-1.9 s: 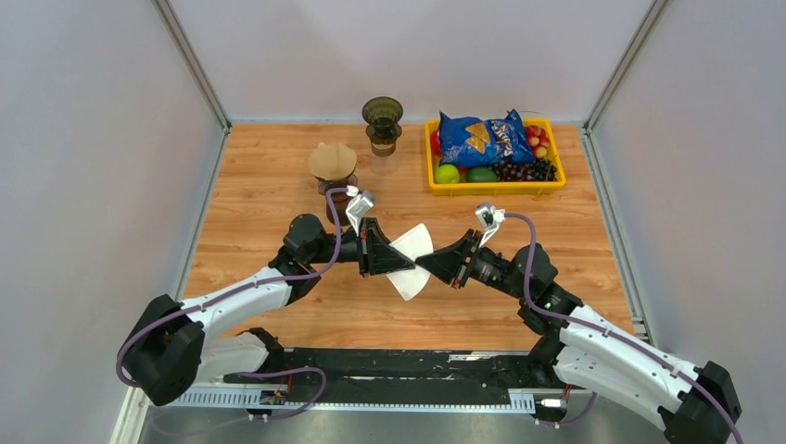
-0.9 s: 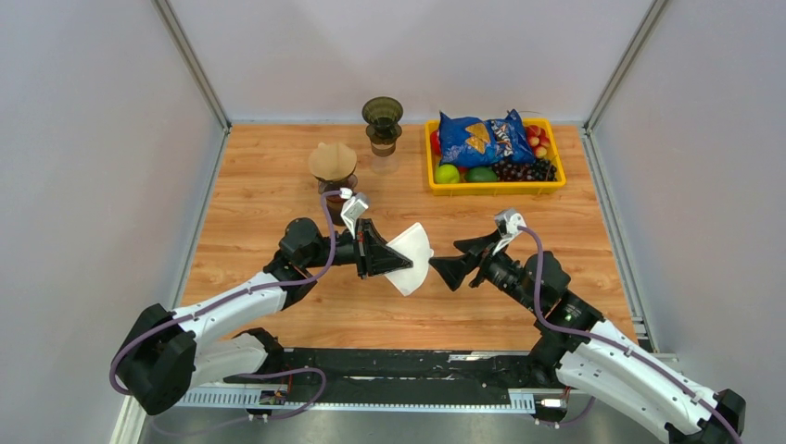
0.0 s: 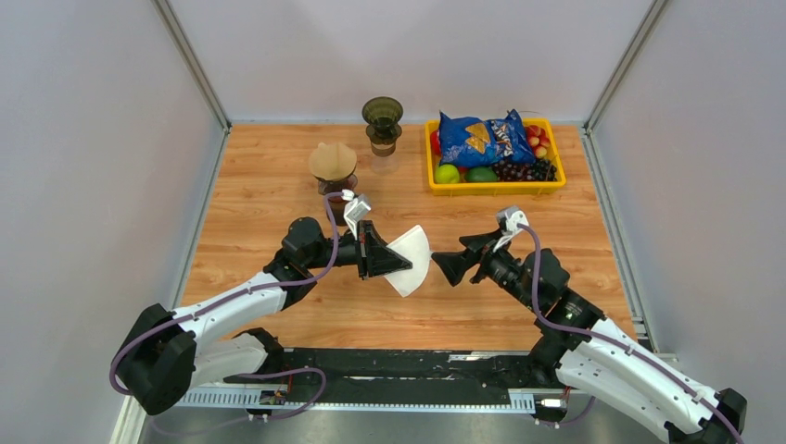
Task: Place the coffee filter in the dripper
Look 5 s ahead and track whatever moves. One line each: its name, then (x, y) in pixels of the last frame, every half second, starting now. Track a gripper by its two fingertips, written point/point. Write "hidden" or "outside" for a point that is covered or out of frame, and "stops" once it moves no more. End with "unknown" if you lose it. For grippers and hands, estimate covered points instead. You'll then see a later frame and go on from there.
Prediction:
white paper coffee filter: (409, 260) (409, 261) (408, 262) (407, 263) (407, 264) (409, 264) (409, 265) (408, 265) (409, 268) (412, 279) (414, 286)
robot's left gripper: (412, 264)/(412, 264) (412, 265)/(412, 265) (412, 267)/(412, 267) (412, 268)/(412, 268) (412, 269)/(412, 269) (412, 268)/(412, 268) (412, 268)/(412, 268) (411, 268)/(411, 268) (412, 269)/(412, 269) (414, 282)/(414, 282) (414, 290)/(414, 290)
robot's right gripper: (433, 254)/(459, 239) (427, 259)/(451, 242) (430, 254)/(457, 239) (430, 254)/(457, 239) (422, 263)/(447, 245) (433, 253)/(461, 238) (433, 253)/(462, 239) (429, 259)/(455, 242) (421, 267)/(445, 248) (420, 268)/(434, 249) (417, 272)/(424, 257)

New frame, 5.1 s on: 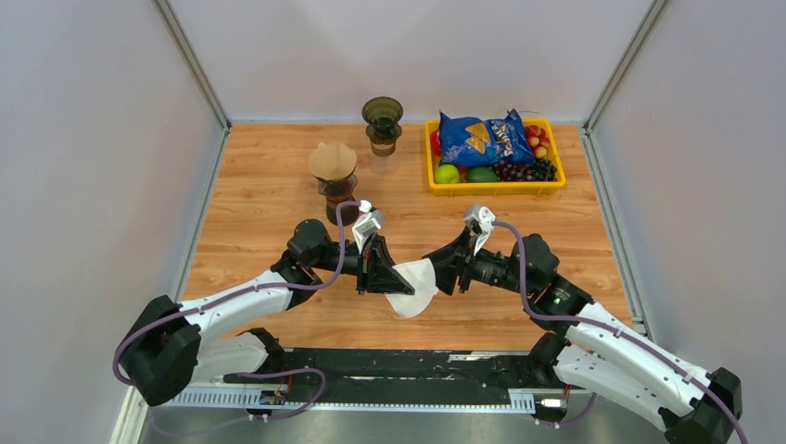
white paper coffee filter: (414, 287) (413, 287) (414, 283) (414, 270) (413, 269) (414, 269) (414, 270) (413, 276) stops
robot's left gripper: (415, 291)/(415, 291) (415, 290)/(415, 290) (415, 288)/(415, 288) (417, 272)/(417, 272) (416, 272)/(416, 272) (416, 272)/(416, 272) (416, 273)/(416, 273) (416, 279)/(416, 279) stops
robot's right gripper: (415, 271)/(421, 259) (417, 268)/(417, 267) (422, 262)/(422, 262) (437, 270)/(447, 255) (438, 266)/(452, 253) (441, 261)/(456, 249) (434, 266)/(448, 252) (425, 266)/(437, 252) (421, 270)/(435, 252) stops

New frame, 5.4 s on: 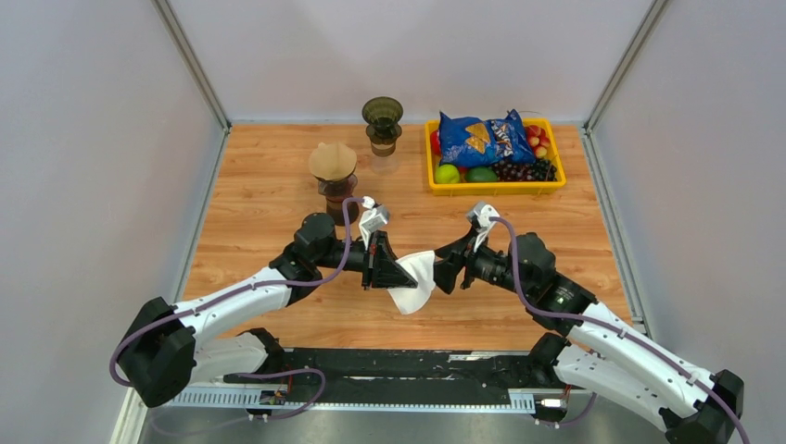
white paper coffee filter: (413, 281) (413, 282) (413, 279) (418, 259) (431, 259) (430, 266) (429, 266) (423, 268) (421, 269) (422, 261) (424, 256)
robot's left gripper: (417, 284)/(417, 284) (417, 289)/(417, 289) (419, 286)/(419, 286) (411, 260)/(419, 283) (388, 252)/(411, 272) (412, 254)/(437, 273) (407, 246)/(437, 263) (407, 250)/(431, 263) (417, 257)/(420, 259) (419, 250)/(419, 250) (420, 246)/(420, 246)
robot's right gripper: (419, 268)/(434, 252) (421, 269)/(425, 261) (423, 268)/(424, 267) (434, 254)/(435, 254) (442, 254)/(442, 254) (441, 258)/(441, 258) (441, 259)/(441, 259) (436, 261)/(436, 261) (438, 261)/(439, 261) (438, 256)/(445, 256) (435, 253)/(442, 254)

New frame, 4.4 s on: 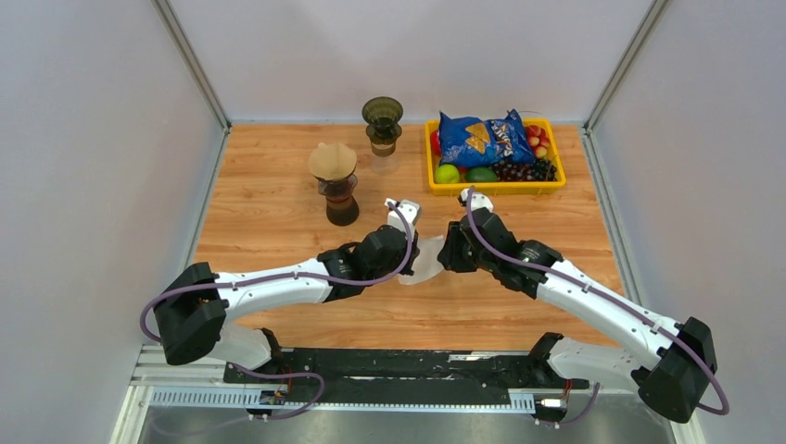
white paper coffee filter: (421, 261) (424, 256) (425, 253) (426, 253) (430, 251) (436, 251) (434, 255) (430, 256) (427, 258) (423, 260) (417, 236)
robot's left gripper: (419, 250)/(419, 250) (420, 247)/(420, 247) (420, 241)/(420, 241) (416, 238)/(416, 238) (412, 238)/(418, 238) (406, 236)/(435, 246) (411, 237)/(439, 250) (413, 244)/(413, 244) (411, 247)/(411, 247) (408, 253)/(408, 253) (411, 228)/(411, 228)
robot's right gripper: (440, 257)/(446, 256) (435, 253)/(443, 253) (434, 251)/(436, 251) (439, 253)/(439, 253) (441, 253)/(441, 253) (443, 252)/(443, 252) (438, 254)/(439, 254) (449, 256)/(449, 256) (452, 258)/(452, 258) (449, 261)/(453, 260) (437, 236)/(471, 230)

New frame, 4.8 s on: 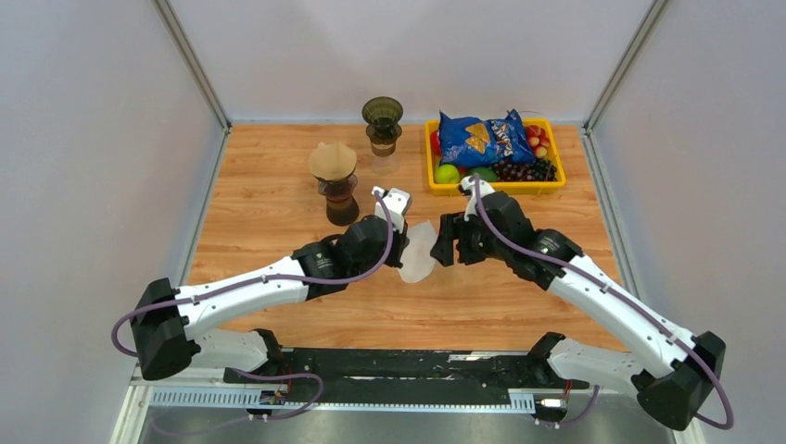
white paper coffee filter: (418, 253) (417, 202) (395, 136) (390, 109) (388, 104) (387, 104) stops
robot's left gripper: (408, 239)/(408, 239) (408, 195)/(408, 195) (381, 124)/(381, 124) (380, 102)/(380, 102) (371, 107)/(371, 107) (368, 111)/(377, 112) (355, 95)/(381, 95) (366, 70)/(386, 71) (372, 95)/(385, 95) (375, 99)/(388, 99) (378, 104)/(392, 105)
robot's right gripper: (433, 251)/(458, 245) (470, 221)/(505, 222) (476, 220)/(512, 224) (477, 221)/(515, 226) stops

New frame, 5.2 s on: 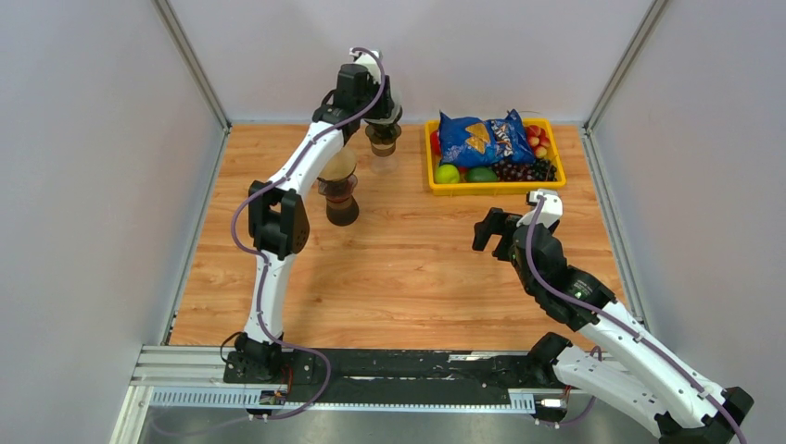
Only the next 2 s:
robot's left gripper: (380, 103)/(393, 104) (378, 100)/(396, 102) (355, 65)/(390, 69) (245, 151)/(283, 138) (221, 226)/(251, 201)

